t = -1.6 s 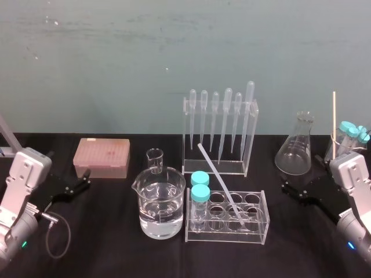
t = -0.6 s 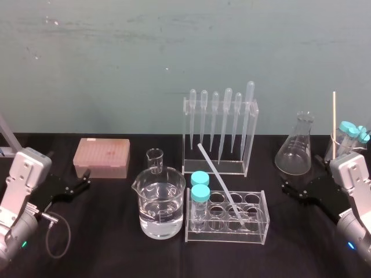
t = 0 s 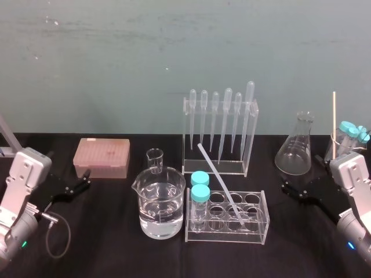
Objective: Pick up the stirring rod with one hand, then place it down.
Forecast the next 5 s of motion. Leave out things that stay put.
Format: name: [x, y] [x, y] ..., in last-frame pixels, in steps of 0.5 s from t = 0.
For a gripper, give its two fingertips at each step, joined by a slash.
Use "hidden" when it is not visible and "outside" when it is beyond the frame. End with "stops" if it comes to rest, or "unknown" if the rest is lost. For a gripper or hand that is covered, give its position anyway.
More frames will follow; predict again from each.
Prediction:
translucent white stirring rod: [221, 184] [221, 184] [221, 184] [221, 184] [221, 184] [221, 184] [221, 184] [222, 183] [225, 169] [241, 133] [259, 98]
robot's right gripper: [282, 174]/[313, 157] [283, 172]/[314, 156] [241, 148]/[268, 133] [198, 154]/[221, 139] [189, 163]/[211, 147] [190, 162]/[210, 148] [195, 158]/[206, 150] [201, 156]/[203, 154] [205, 144]/[207, 142] [232, 110]/[235, 109] [261, 54]/[263, 52]

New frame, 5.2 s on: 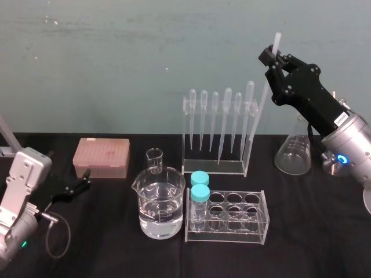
translucent white stirring rod: [264, 87] [265, 89] [265, 92] [265, 94] [264, 96] [263, 98] [260, 99] [252, 119] [245, 147] [239, 157] [235, 167]
robot's right gripper: [263, 50]/[266, 49] [263, 52]/[266, 51] [262, 56]/[265, 54] [263, 58]/[266, 56] [263, 60]/[265, 58] [260, 61]/[262, 59] [257, 63]/[259, 62] [248, 80]/[250, 78] [238, 118]/[241, 117] [230, 125]/[233, 124] [226, 137]/[229, 136]

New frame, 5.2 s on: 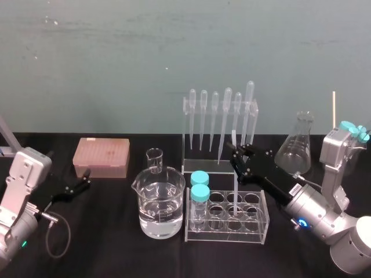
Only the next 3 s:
translucent white stirring rod: [235, 173] [235, 177] [228, 180] stops
robot's right gripper: [226, 143]/[228, 142] [226, 148]/[228, 147] [221, 149]/[230, 143] [215, 153]/[234, 139] [274, 141]/[306, 133] [291, 154]/[324, 149] [291, 152]/[324, 147]

